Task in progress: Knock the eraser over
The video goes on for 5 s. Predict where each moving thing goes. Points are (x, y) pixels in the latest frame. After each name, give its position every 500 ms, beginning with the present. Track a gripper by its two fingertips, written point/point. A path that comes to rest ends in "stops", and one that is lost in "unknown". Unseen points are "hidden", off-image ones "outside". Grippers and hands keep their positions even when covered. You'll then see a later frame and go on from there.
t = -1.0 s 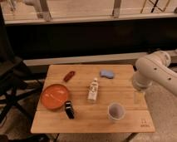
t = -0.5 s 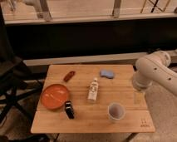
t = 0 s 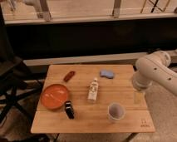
robot's right gripper: (136, 103)/(131, 83) (136, 103)/(131, 83) (136, 103)/(131, 83) (130, 104)/(123, 84) (127, 106)/(119, 86) (119, 108)/(111, 88) (114, 110)/(104, 91) (108, 112)/(98, 94) (103, 114)/(92, 96) (97, 114)/(86, 98) (93, 113)/(84, 100)

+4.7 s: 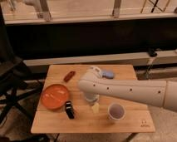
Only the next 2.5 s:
robot's right gripper: (94, 113)/(85, 100) (93, 113)/(83, 100) (86, 109)/(83, 105) (82, 108)/(82, 107) (78, 108)/(78, 107) (75, 108)/(74, 107)

